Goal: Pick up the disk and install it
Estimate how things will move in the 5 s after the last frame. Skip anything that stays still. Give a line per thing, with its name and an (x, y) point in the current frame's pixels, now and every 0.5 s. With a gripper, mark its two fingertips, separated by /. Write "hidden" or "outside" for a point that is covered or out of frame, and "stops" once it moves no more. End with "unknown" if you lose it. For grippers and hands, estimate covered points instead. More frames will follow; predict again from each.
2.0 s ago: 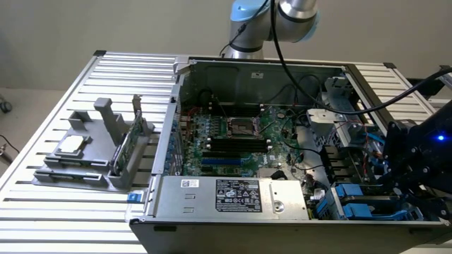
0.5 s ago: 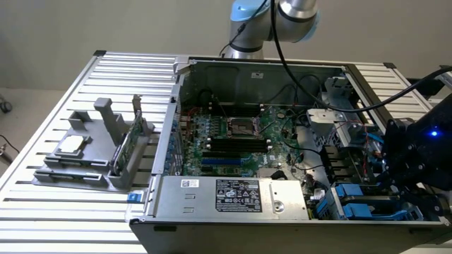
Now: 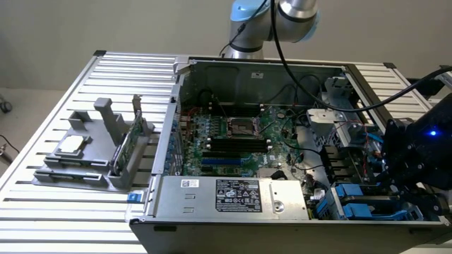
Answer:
gripper: (385, 189)/(383, 184) (385, 191)/(383, 186) (385, 190)/(383, 186) (385, 190)/(383, 185) (385, 190)/(383, 186) (385, 191)/(383, 186) (385, 192)/(382, 187) (384, 193)/(382, 188) (384, 193)/(382, 188) (386, 195)/(381, 185) (377, 193)/(373, 183)

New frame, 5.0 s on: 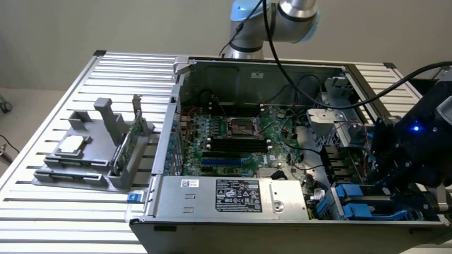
gripper: (377, 193)/(373, 183) (365, 192)/(361, 182) (363, 192)/(359, 181) (363, 192)/(359, 181) (363, 192)/(359, 181) (363, 190)/(359, 180) (365, 185)/(361, 175) (368, 180)/(363, 170) (368, 175)/(363, 165) (369, 172)/(364, 163) (375, 173)/(369, 164)

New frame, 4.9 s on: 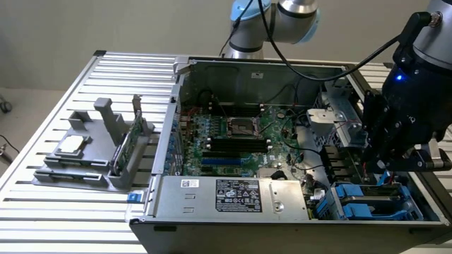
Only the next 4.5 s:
gripper: (374, 173)/(368, 164) (378, 174)/(372, 164) (379, 173)/(373, 164) (379, 174)/(373, 165) (379, 175)/(374, 166) (379, 175)/(374, 167) (378, 174)/(375, 170) (377, 175)/(375, 171) (376, 179)/(374, 175) (377, 183)/(375, 179)

